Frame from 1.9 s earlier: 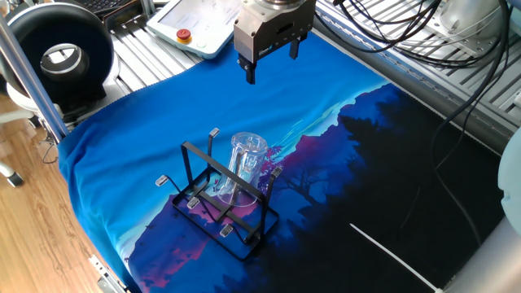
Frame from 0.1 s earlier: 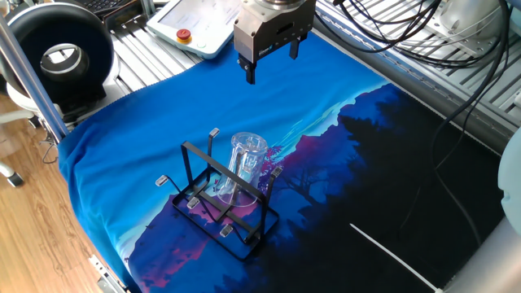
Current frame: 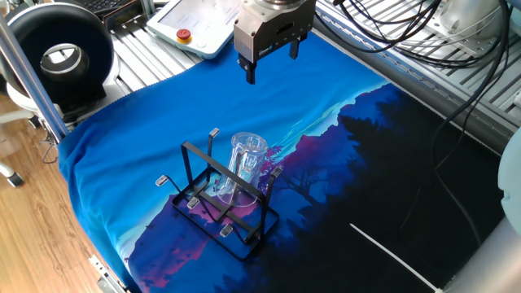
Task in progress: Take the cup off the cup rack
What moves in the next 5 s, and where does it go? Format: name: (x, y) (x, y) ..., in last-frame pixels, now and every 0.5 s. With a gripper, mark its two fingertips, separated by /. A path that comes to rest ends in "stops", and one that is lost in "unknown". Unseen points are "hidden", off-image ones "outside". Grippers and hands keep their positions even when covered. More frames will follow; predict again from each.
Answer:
robot gripper: (252, 82)/(293, 58) (252, 82)/(293, 58) (252, 82)/(293, 58) (253, 85)/(294, 62) (258, 94)/(295, 76) (260, 97)/(288, 86) (266, 96)/(279, 92) (275, 95)/(280, 93) stops

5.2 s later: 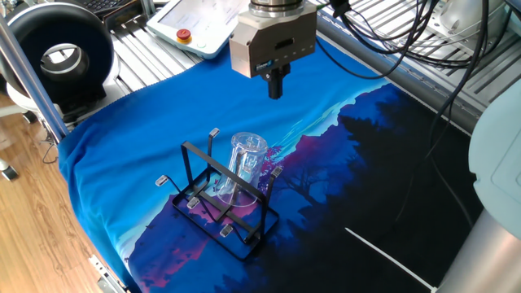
robot gripper: (274, 98)/(278, 96) (274, 98)/(278, 97) (273, 99)/(277, 98) (272, 100)/(276, 98) (273, 99)/(277, 98) (271, 101)/(275, 100) (259, 107)/(263, 105) (254, 108)/(258, 106) (259, 108)/(263, 105) (255, 109)/(260, 107) (261, 110)/(265, 109)

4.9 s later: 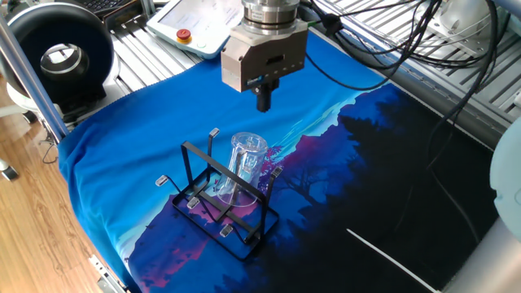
robot gripper: (261, 111)/(265, 109) (258, 109)/(262, 107) (240, 117)/(250, 113) (243, 129)/(268, 119) (236, 138)/(263, 128) (231, 143)/(260, 133) (230, 148)/(259, 138) (232, 150)/(262, 139) stops

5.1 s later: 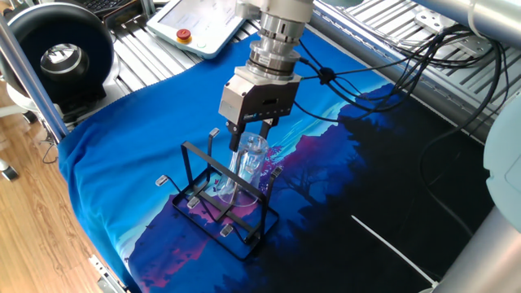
clear glass cup: (243, 169) (243, 166) (244, 158) (245, 150) (246, 139) (246, 124) (250, 114) (270, 102) (290, 99) (302, 104) (301, 110)
robot gripper: (234, 151)/(262, 141) (232, 147)/(262, 138) (233, 137)/(264, 128) (233, 128)/(265, 120) (232, 116)/(264, 109) (233, 98)/(265, 94) (238, 88)/(270, 83) (255, 80)/(283, 70) (277, 84)/(300, 66) (290, 95)/(310, 73) (290, 103)/(309, 81)

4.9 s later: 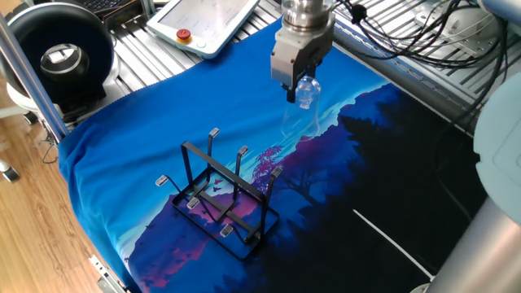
clear glass cup: (302, 109) (297, 113) (293, 117) (293, 116) (293, 116) (292, 116) (293, 118) (295, 122) (300, 139) (309, 183) (312, 185)
robot gripper: (291, 102)/(310, 80) (287, 107)/(306, 84) (284, 112)/(302, 89) (284, 112)/(302, 87) (281, 106)/(299, 82) (273, 101)/(293, 78) (273, 106)/(292, 83) (281, 120)/(300, 96) (281, 133)/(306, 118) (276, 127)/(302, 114) (278, 108)/(299, 93)

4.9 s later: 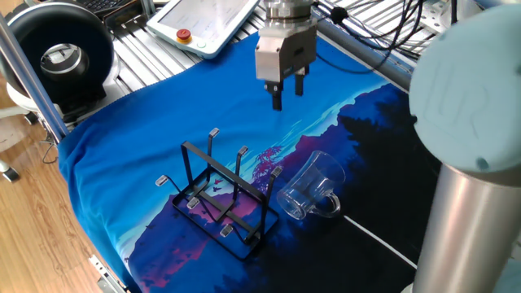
robot gripper: (278, 110)/(299, 95) (277, 102)/(299, 87) (268, 98)/(291, 85) (265, 101)/(289, 90) (269, 108)/(293, 98) (279, 120)/(304, 111) (289, 124)/(313, 110) (308, 137)/(333, 125) (321, 152)/(346, 141) (309, 164)/(335, 155) (297, 168)/(326, 158)

